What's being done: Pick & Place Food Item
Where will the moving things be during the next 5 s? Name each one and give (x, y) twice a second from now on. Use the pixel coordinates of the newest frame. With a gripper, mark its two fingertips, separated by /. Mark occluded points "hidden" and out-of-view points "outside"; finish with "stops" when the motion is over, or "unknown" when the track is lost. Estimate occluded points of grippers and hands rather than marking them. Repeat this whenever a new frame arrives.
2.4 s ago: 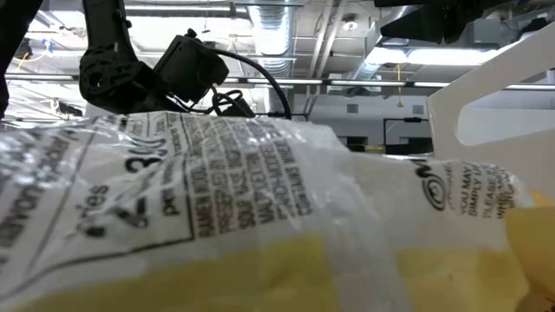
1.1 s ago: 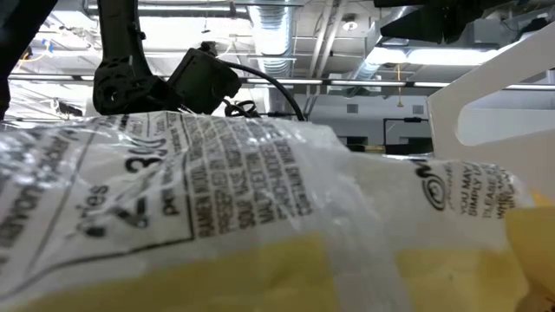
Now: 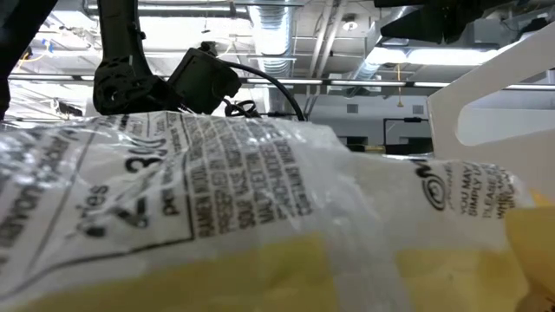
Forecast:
green black pepper tin: hidden hidden hidden (251, 52) (264, 48) (311, 65) (329, 66) (336, 63) (334, 68) (328, 78) (324, 84)
robot's left gripper: (280, 201)/(289, 202) (279, 201)/(288, 202) (289, 169)/(296, 166) (260, 81)/(259, 71) (269, 77)/(266, 66) (319, 101)/(318, 91) (342, 99)/(343, 89) (344, 96)/(345, 87) (344, 96)/(345, 87) (336, 109)/(337, 100) (331, 116)/(331, 106)
robot's right gripper: (378, 4)/(383, 31) (378, 8)/(383, 33) (378, 8)/(383, 33) (378, 8)/(383, 34) outside/(376, 35) (377, 17)/(370, 55) (374, 23)/(366, 63) (357, 32)/(351, 71) (355, 27)/(350, 64) (350, 28)/(347, 60) (339, 20)/(335, 55)

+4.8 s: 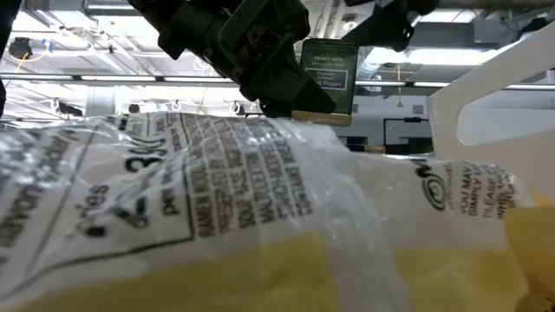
green black pepper tin: (325, 81) (322, 88) (323, 86) (324, 85) (324, 84) (324, 84) (324, 84) (324, 83) (338, 89) (367, 90) (390, 72)
robot's left gripper: (331, 116)/(331, 106) (326, 123)/(326, 114) (324, 125)/(323, 116) (329, 119)/(328, 112) (329, 119)/(329, 112) (329, 119)/(329, 112) (329, 119)/(329, 112) (329, 121)/(330, 109) (322, 128)/(322, 111) (301, 109)/(300, 91) (294, 117)/(295, 105)
robot's right gripper: (348, 8)/(344, 44) (325, 47)/(323, 72) (324, 52)/(318, 81) (327, 55)/(323, 83) (329, 63)/(326, 81) (328, 67)/(326, 79) (328, 66)/(326, 79) (328, 66)/(326, 78) (335, 72)/(333, 84) (367, 87)/(364, 95) (389, 57)/(391, 60)

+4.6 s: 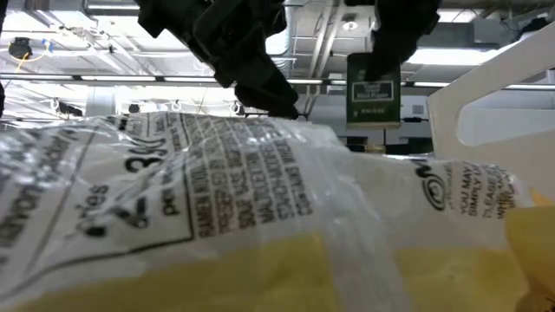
green black pepper tin: (374, 90) (394, 68) (404, 86) (395, 122) (391, 144) (389, 155) hidden hidden hidden hidden hidden
robot's right gripper: (371, 82)/(369, 87) (393, 56)/(396, 58) (399, 75)/(404, 75) (386, 117)/(391, 118) (386, 142)/(392, 142) (383, 149)/(388, 149) (378, 172)/(383, 171) (374, 171)/(380, 171) (374, 171)/(381, 170) (377, 146)/(384, 147) (386, 130)/(392, 133)

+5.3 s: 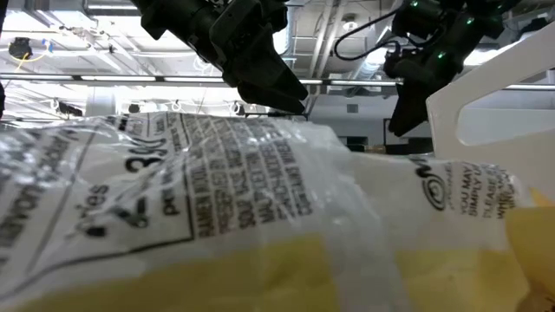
robot's left gripper: (302, 108)/(305, 95) (304, 106)/(308, 92) (308, 100)/(312, 85) (320, 80)/(327, 61) stops
robot's right gripper: (389, 130)/(394, 133) (437, 72)/(435, 87) (534, 25)/(521, 55) outside outside outside outside outside outside outside outside

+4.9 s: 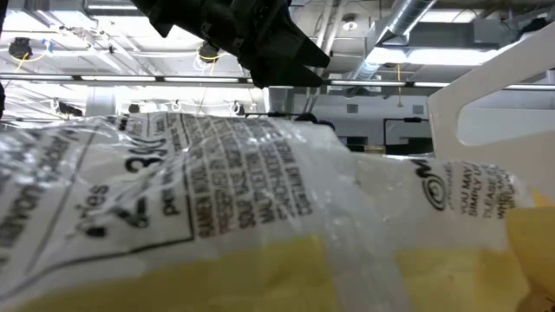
green black pepper tin: hidden hidden hidden hidden (486, 66) (428, 53) (413, 76) (413, 113) (415, 146) (404, 155) (406, 157)
robot's right gripper: outside outside outside outside (500, 54)/(500, 54) (428, 24)/(428, 24) (421, 54)/(421, 54) (415, 92)/(415, 92) (412, 131)/(412, 131) (398, 139)/(398, 139) (406, 145)/(406, 145)

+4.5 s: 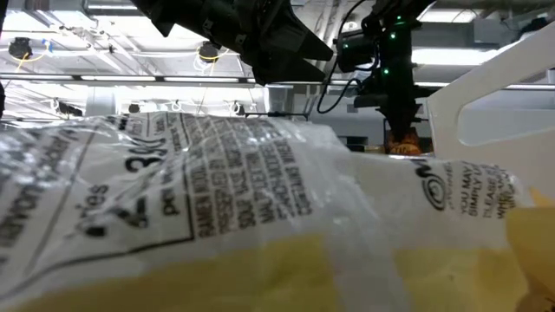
robot's left gripper: (323, 75)/(330, 54) (323, 75)/(330, 54) (323, 75)/(330, 55) (323, 75)/(330, 54) (323, 75)/(330, 54) (321, 78)/(328, 59) (313, 93)/(318, 76) (302, 109)/(306, 93) (249, 155)/(247, 144) (213, 173)/(202, 171) (197, 183)/(182, 185)
robot's right gripper: (398, 139)/(398, 139) (406, 145)/(406, 145) (405, 145)/(406, 145) (406, 144)/(411, 142) (407, 114)/(412, 113) (408, 77)/(410, 78) (407, 45)/(407, 45) (429, 73)/(429, 73) (423, 66)/(423, 66) (420, 65)/(420, 65) (416, 62)/(416, 62)

